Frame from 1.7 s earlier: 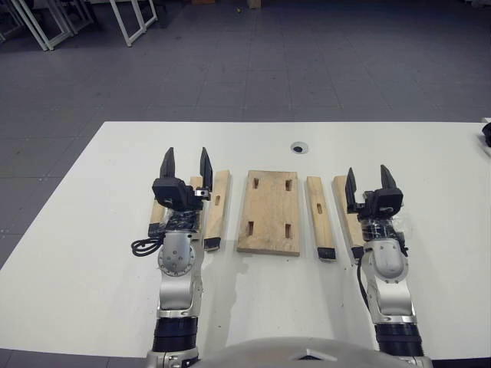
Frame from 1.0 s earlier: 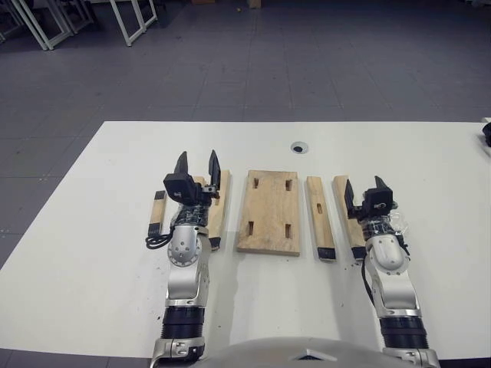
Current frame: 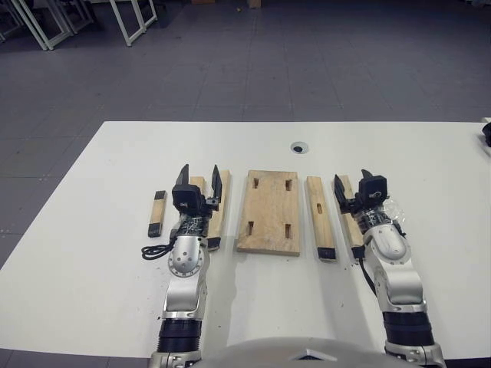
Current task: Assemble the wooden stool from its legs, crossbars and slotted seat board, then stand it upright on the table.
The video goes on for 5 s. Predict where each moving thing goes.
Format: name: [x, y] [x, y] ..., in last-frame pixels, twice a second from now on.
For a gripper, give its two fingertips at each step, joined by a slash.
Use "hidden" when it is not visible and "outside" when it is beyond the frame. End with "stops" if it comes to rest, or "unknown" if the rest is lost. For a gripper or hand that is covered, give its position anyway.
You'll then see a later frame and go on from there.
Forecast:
short black-tipped wooden crossbar: hidden hidden [374, 192] [335, 159] [285, 166] [278, 181] [232, 186] [178, 196] [176, 198] [181, 199] [184, 195]
left gripper: [187, 164]/[216, 164] [183, 168]/[212, 168] [193, 166]/[219, 164] [231, 158]/[248, 154] [259, 160]/[270, 157] [259, 166]/[269, 165] [217, 172]/[224, 170] [165, 183]/[173, 181] [163, 185]/[171, 184] [169, 186]/[177, 185] [174, 181]/[183, 182]
right gripper: [336, 174]/[362, 169] [359, 203]/[381, 200] [369, 200]/[386, 196] [336, 171]/[349, 161] [294, 181]/[302, 166] [288, 195]/[295, 179] [288, 207]/[296, 185] [296, 215]/[305, 190] [297, 217]/[305, 192] stops

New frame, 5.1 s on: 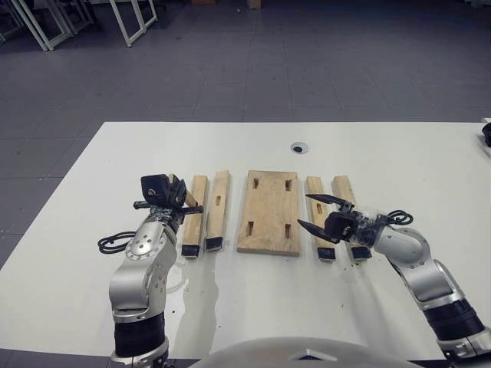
long wooden stool leg: [195, 215] [196, 214] [197, 214] [201, 212] [208, 209] [209, 208] [208, 207] [200, 197] [201, 169] [259, 123] [307, 87]
long wooden stool leg: [219, 209] [219, 209] [219, 209] [221, 209] [224, 209] [225, 209] [227, 209] stops
short black-tipped wooden crossbar: [184, 192] [186, 190] [186, 189] [191, 187] [197, 185] [212, 188] [234, 197] [229, 190] [218, 153] [225, 92] [230, 47]
left gripper: [174, 179]/[183, 180] [154, 126]/[168, 126] [159, 113]/[172, 112] [164, 116]/[176, 115] [153, 126]/[172, 128] [185, 214]/[206, 217] [195, 234]/[212, 235] [186, 221]/[205, 218] [185, 195]/[203, 188] [230, 170]/[245, 165] [265, 153]/[279, 149]
right gripper: [298, 220]/[305, 195] [297, 220]/[305, 195] [297, 220]/[305, 195] [296, 220]/[304, 196] [296, 223]/[305, 198] [299, 226]/[307, 202] [300, 225]/[308, 201] [301, 223]/[310, 200] [306, 208]/[315, 190] [320, 153]/[315, 152] [324, 114]/[304, 123]

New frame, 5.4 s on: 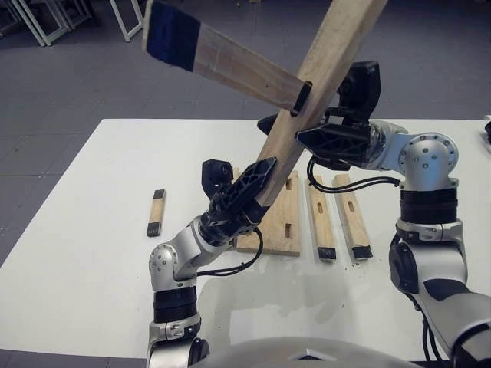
long wooden stool leg: [312, 90] [324, 88] [341, 92] [331, 106] [321, 120] [306, 148] [308, 153] [312, 152] [315, 152] stops
long wooden stool leg: [229, 209] [229, 209] [229, 209] [229, 209] [229, 209] [228, 209] [226, 209] [221, 208] [217, 208] stops
short black-tipped wooden crossbar: [229, 61] [245, 50] [278, 46] [278, 81] [279, 117] [271, 149] [275, 156] [278, 153] [282, 149] stops
left gripper: [263, 161]/[276, 158] [269, 157]/[282, 154] [225, 154]/[214, 146] [232, 188]/[233, 186] [240, 222]/[252, 226] [234, 228]/[244, 236] [230, 223]/[239, 233] [221, 195]/[236, 212] [212, 166]/[233, 190] [208, 155]/[231, 183] [210, 170]/[231, 196]
right gripper: [295, 136]/[258, 123] [295, 130]/[270, 122] [310, 123]/[291, 117] [300, 135]/[295, 127] [291, 146]/[298, 137] [287, 172]/[294, 159] [291, 179]/[297, 163] [294, 181]/[300, 164] [297, 183]/[303, 165] [306, 156]/[314, 140] [323, 86]/[335, 76]

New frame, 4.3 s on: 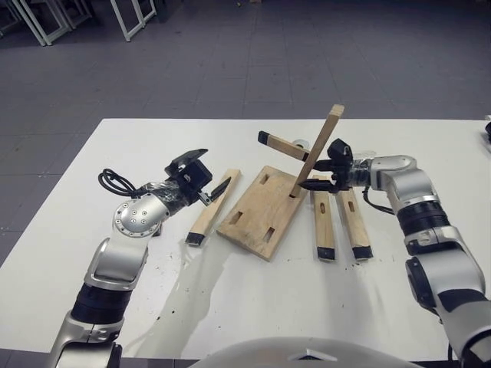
slotted wooden seat board: [265, 212] [266, 213] [267, 214] [268, 215] [270, 216] [280, 216] [291, 214] stops
long wooden stool leg: [317, 151] [317, 151] [318, 150] [318, 150] [316, 150] [312, 144] [303, 137] stops
long wooden stool leg: [322, 218] [322, 218] [322, 218] [322, 218] [322, 218] [325, 217] [337, 216] stops
long wooden stool leg: [351, 217] [351, 217] [351, 217] [351, 217] [352, 217] [354, 196] [350, 102] [296, 69] [236, 120] [231, 141] [224, 145]
short black-tipped wooden crossbar: [284, 146] [284, 147] [284, 147] [284, 148] [282, 149] [278, 149] [273, 149] stops
left gripper: [207, 149]/[231, 177] [209, 164]/[231, 191] [211, 178]/[230, 204] [210, 195]/[227, 220] [216, 207]/[232, 232] [233, 214]/[249, 240] [253, 210]/[268, 236] [242, 149]/[266, 159] [253, 130]/[265, 127] [259, 135]/[267, 140] [243, 137]/[253, 138]
right gripper: [299, 184]/[305, 166] [316, 114]/[327, 102] [333, 44]/[348, 38] [359, 46]/[386, 45] [354, 224]/[379, 218] [351, 220]/[374, 217] [345, 134]/[367, 132] [305, 119]/[323, 112] [278, 176]/[285, 156] [275, 190]/[281, 169] [282, 207]/[288, 179]

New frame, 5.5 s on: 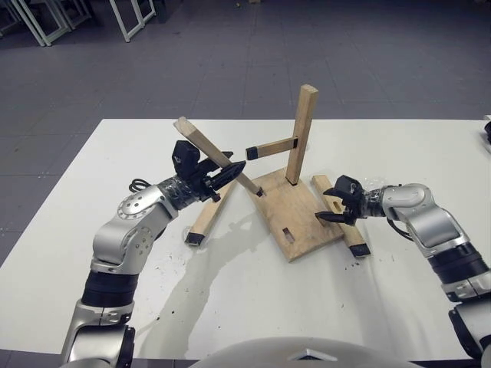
slotted wooden seat board: [293, 213] [297, 216] [300, 218] [301, 219] [300, 219] [299, 219] [297, 218] stops
long wooden stool leg: [219, 157] [227, 162] [235, 167] [239, 166] [240, 164] [241, 163] [242, 163] [248, 161] [252, 159] [252, 160] [249, 156]
short black-tipped wooden crossbar: [272, 149] [274, 152] [276, 155] [276, 156] [274, 157] [273, 157] [272, 157] [277, 156] stops
left gripper: [232, 153]/[245, 163] [240, 158]/[252, 167] [247, 163]/[258, 172] [250, 162]/[260, 171] [251, 161]/[260, 170] [252, 161]/[261, 170] [253, 162]/[262, 172] [257, 160]/[267, 171] [260, 159]/[270, 170] [261, 160]/[271, 172] [257, 159]/[265, 174]
right gripper: [315, 215]/[323, 193] [320, 217]/[326, 194] [324, 218]/[328, 195] [326, 219]/[328, 196] [324, 219]/[327, 196] [308, 181]/[314, 155] [281, 118]/[294, 88] [271, 103]/[281, 71] [263, 113]/[269, 83] [268, 137]/[273, 111] [287, 94]/[302, 64]

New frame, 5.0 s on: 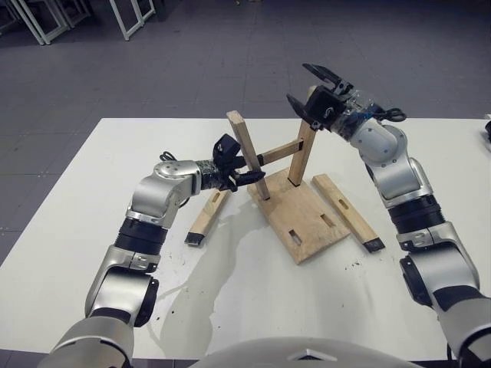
long wooden stool leg: [306, 136] [310, 139] [314, 142] stops
short black-tipped wooden crossbar: hidden hidden hidden [165, 206] [204, 172] [244, 137] [260, 125] [287, 125] [324, 156] [361, 187] [365, 173]
left gripper: [257, 159]/[265, 174] [219, 182]/[230, 192] [181, 206]/[195, 210] [157, 218]/[173, 219] [189, 184]/[204, 191] [220, 150]/[235, 163] [234, 137]/[247, 153] [226, 156]/[242, 174] [217, 168]/[232, 184] [209, 179]/[223, 193] [209, 181]/[224, 195]
right gripper: [287, 94]/[302, 64] [298, 138]/[310, 111] [310, 181]/[318, 158] [314, 207]/[319, 187] [290, 162]/[298, 151] [266, 117]/[276, 114] [258, 105]/[269, 103] [286, 110]/[296, 107] [322, 144]/[332, 140] [358, 179]/[367, 174] [362, 164]/[371, 160]

